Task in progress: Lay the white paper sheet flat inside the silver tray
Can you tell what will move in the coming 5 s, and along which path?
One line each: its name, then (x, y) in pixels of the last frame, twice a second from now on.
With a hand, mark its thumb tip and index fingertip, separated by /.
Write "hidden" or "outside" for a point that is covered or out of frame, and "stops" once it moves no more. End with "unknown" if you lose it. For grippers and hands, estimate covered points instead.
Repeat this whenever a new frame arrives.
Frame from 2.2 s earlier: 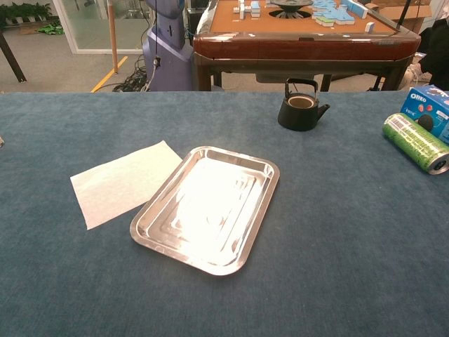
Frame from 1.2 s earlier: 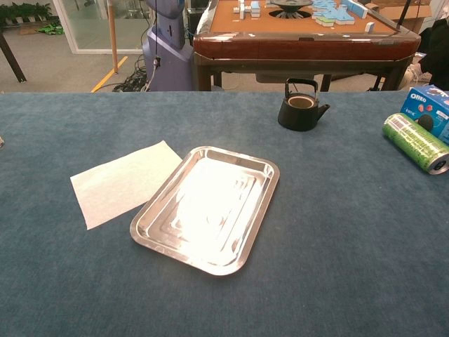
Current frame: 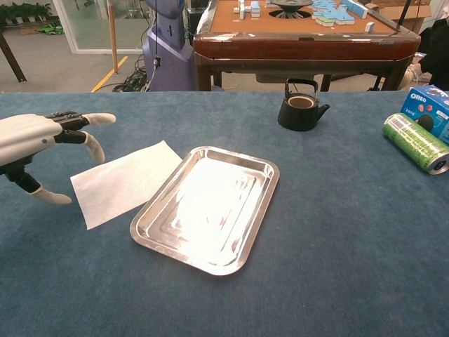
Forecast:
white paper sheet: (128, 182) (128, 182) (128, 182) (128, 182) (128, 182) (128, 181) (130, 180) (133, 176) (130, 166) (126, 153) (122, 139)
five-fingered robot hand: (69, 201)/(102, 161) (67, 202)/(94, 169) (64, 207)/(90, 176) (67, 209)/(92, 181) (73, 211)/(95, 185) (79, 209)/(94, 187) (88, 202)/(94, 187) (92, 185)/(97, 184) (88, 164)/(93, 160) (78, 135)/(82, 131) (66, 105)/(69, 103)

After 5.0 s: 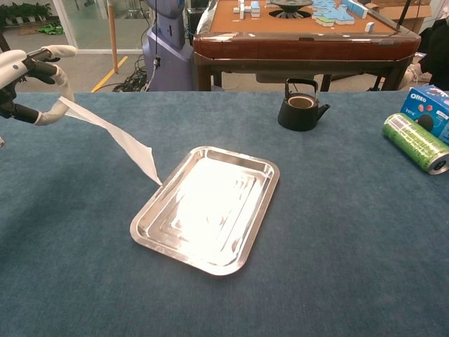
white paper sheet: (122, 139) (132, 130) (146, 136) (157, 168) (168, 184) (165, 190) (166, 201) (173, 211) (183, 211) (196, 205) (206, 197)
five-fingered robot hand: (66, 105)/(69, 103) (86, 91)/(88, 87) (102, 103)/(107, 100) (98, 143)/(106, 138) (105, 161)/(113, 156) (102, 177)/(109, 173) (105, 198)/(111, 193) (115, 212)/(122, 209) (129, 214)/(135, 211) (139, 221)/(151, 205) (142, 230)/(165, 195)

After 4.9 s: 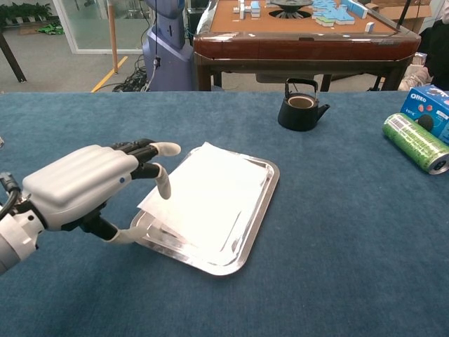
white paper sheet: (206, 197) (206, 197) (206, 197) (206, 197) (206, 197) (203, 200) (204, 204) (207, 207) stops
five-fingered robot hand: (145, 231)/(166, 197) (134, 226)/(159, 187) (137, 209)/(171, 190) (152, 209)/(183, 197) (153, 215)/(180, 206) (148, 223)/(174, 214) (150, 231)/(178, 222) (154, 237)/(184, 228) (156, 232)/(185, 223) (136, 206)/(169, 193) (64, 163)/(101, 141)

